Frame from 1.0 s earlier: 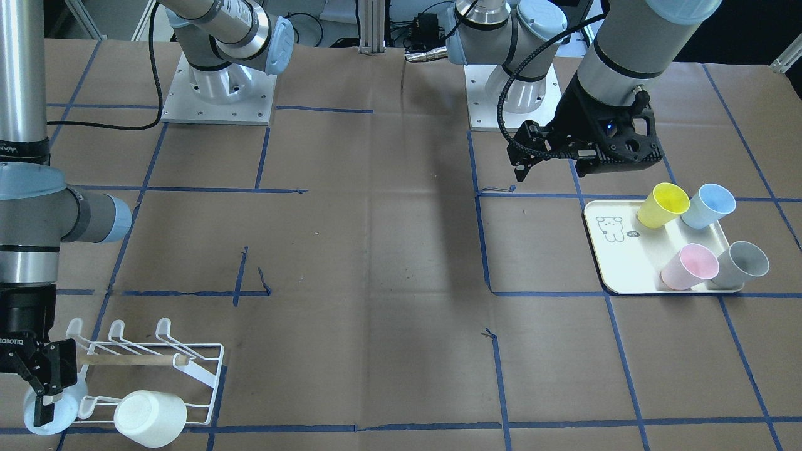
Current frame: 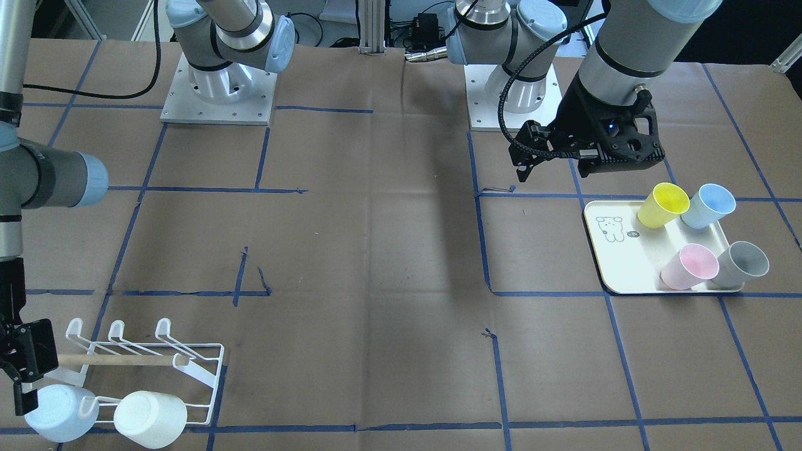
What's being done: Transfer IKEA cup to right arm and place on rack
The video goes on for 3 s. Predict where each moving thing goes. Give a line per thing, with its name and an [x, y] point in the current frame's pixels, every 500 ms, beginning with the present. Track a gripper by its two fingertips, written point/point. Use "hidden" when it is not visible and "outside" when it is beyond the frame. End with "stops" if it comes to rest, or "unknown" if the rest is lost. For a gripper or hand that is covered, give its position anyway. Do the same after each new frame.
robot's right gripper: [51, 388]/outside [143, 315]/[73, 309] [204, 231]/[137, 228] [261, 178]/[197, 178] [276, 148]/[216, 148] [269, 139]/[208, 141] [264, 138]/[203, 140]

